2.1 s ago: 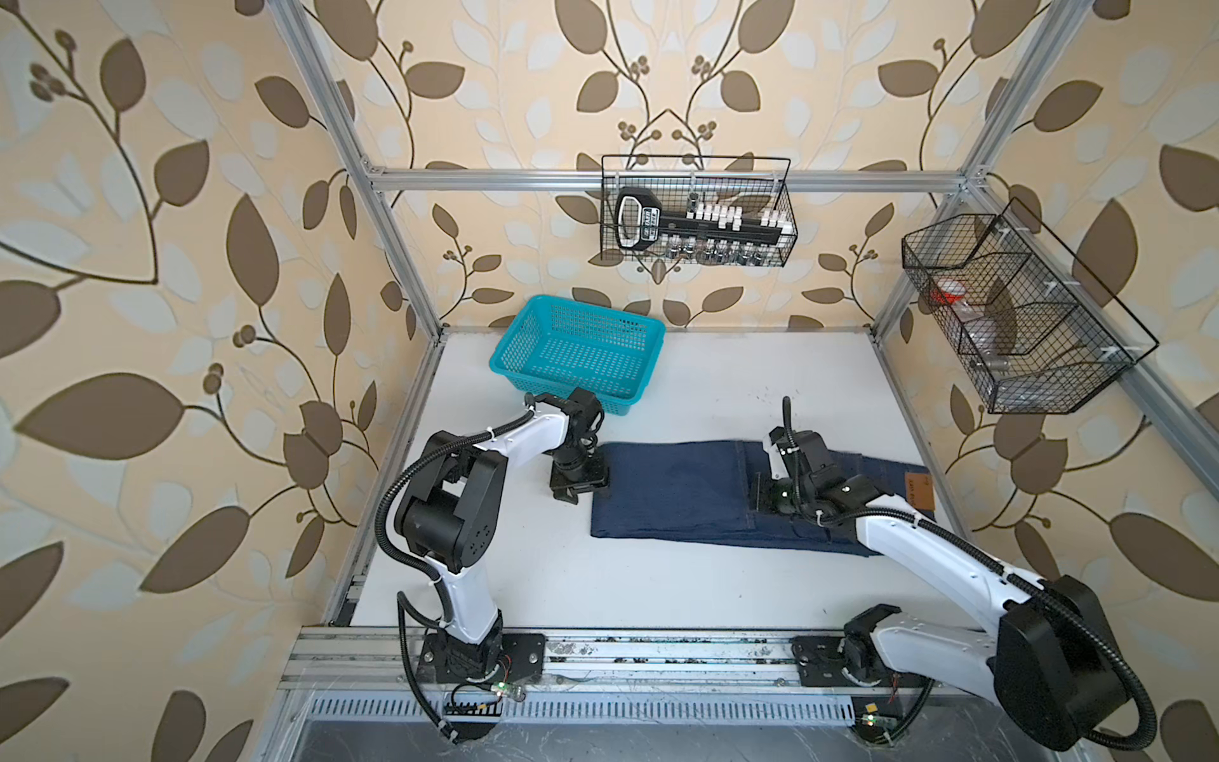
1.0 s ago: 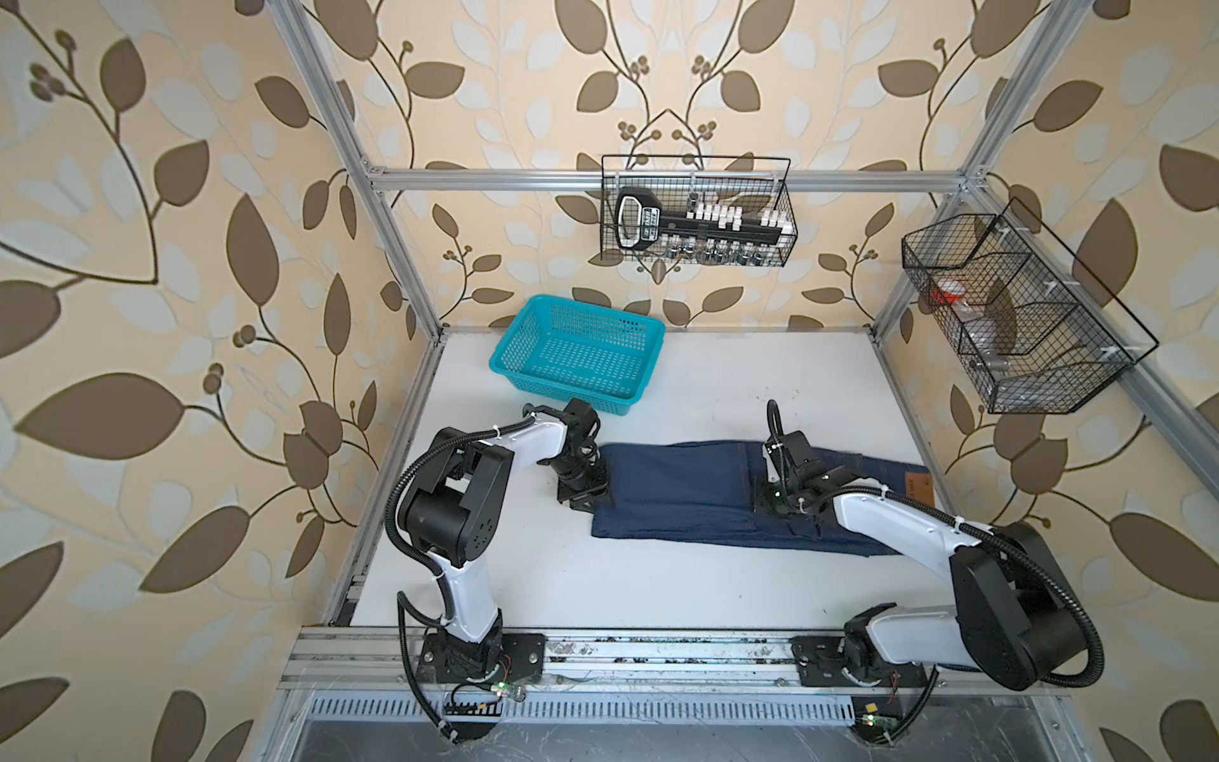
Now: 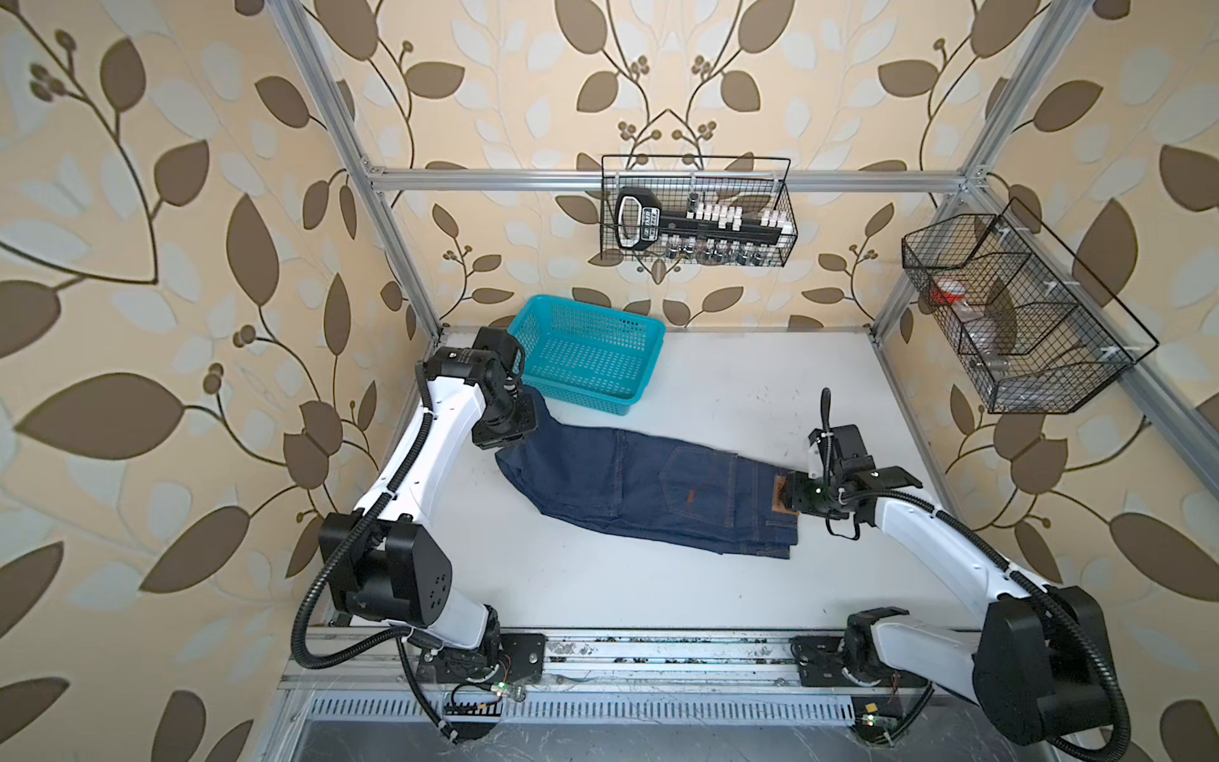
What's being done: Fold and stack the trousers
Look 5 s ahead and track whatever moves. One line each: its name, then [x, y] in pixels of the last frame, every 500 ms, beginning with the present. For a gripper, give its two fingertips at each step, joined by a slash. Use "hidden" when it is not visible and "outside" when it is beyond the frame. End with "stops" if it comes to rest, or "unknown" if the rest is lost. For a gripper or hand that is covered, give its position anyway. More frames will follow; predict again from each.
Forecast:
dark blue trousers: [644, 484] [676, 492] [690, 501] [691, 495] [691, 495] [691, 495] [691, 495] [691, 495] [696, 494] [722, 498] [724, 495]
robot's left gripper: [521, 440]/[522, 440] [630, 449]/[631, 449] [745, 482]/[746, 482] [759, 515]/[762, 516] [751, 517]/[777, 524] [651, 461]/[675, 460] [643, 454]/[666, 455] [633, 446]/[657, 449] [637, 446]/[660, 449] [639, 430]/[666, 434] [601, 440]/[641, 448]
robot's right gripper: [780, 496]/[804, 501] [775, 514]/[782, 517] [769, 510]/[774, 512] [767, 509]/[773, 511] [785, 484]/[794, 488] [733, 480]/[743, 483] [765, 510]/[777, 512] [749, 481]/[761, 481] [747, 535]/[758, 534] [779, 509]/[799, 511] [708, 501]/[743, 492]

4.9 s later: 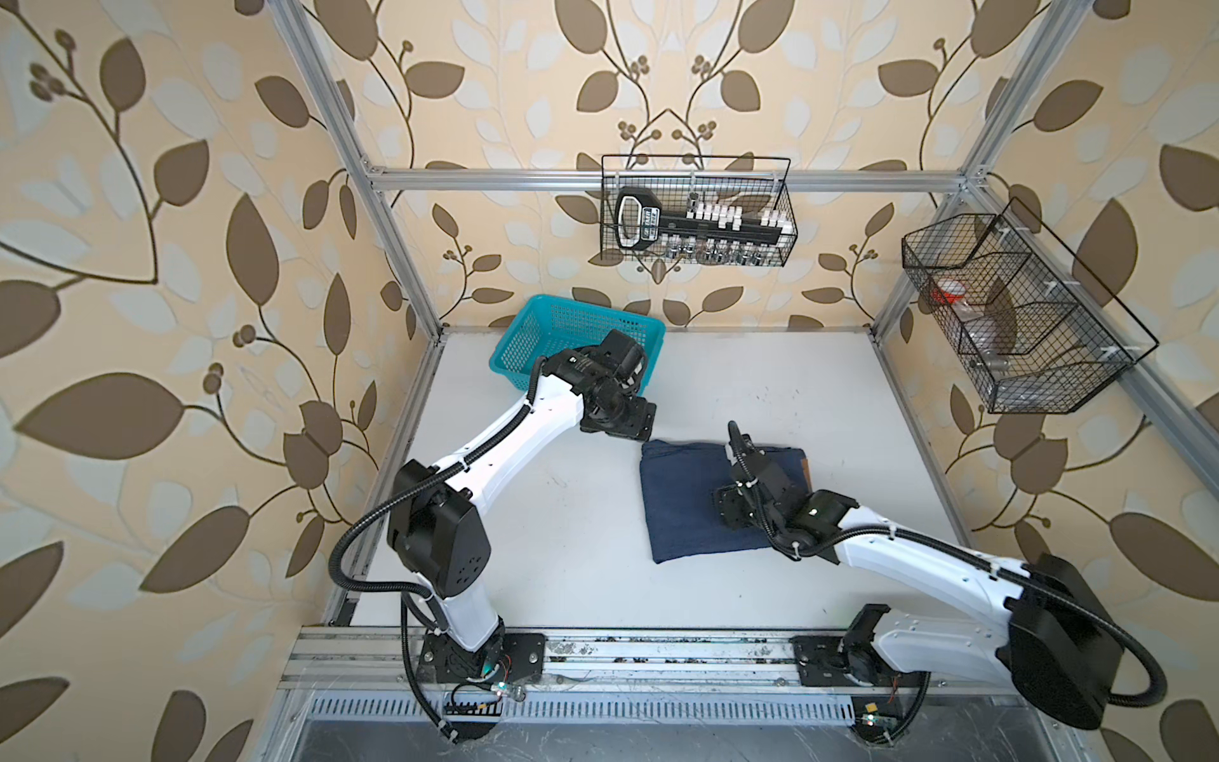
dark blue trousers: [724, 499] [725, 478] [736, 438] [759, 418] [790, 400] [790, 398] [795, 394] [819, 383] [829, 378] stops
robot's left gripper: [611, 426]/[650, 433] [567, 468]/[610, 473] [551, 474]/[595, 477] [546, 477]/[590, 481] [548, 473]/[592, 477] [552, 470]/[596, 474] [552, 476]/[596, 480] [550, 479]/[594, 482] [549, 467]/[593, 471] [491, 456]/[538, 452] [483, 446]/[527, 440]
robot's right gripper: [714, 497]/[747, 489] [719, 474]/[754, 470] [732, 421]/[765, 421] [776, 407]/[809, 409] [819, 382]/[851, 387] [777, 384]/[813, 385] [732, 424]/[764, 421] [761, 407]/[791, 404] [757, 405]/[790, 400] [792, 420]/[838, 421] [792, 450]/[839, 451]

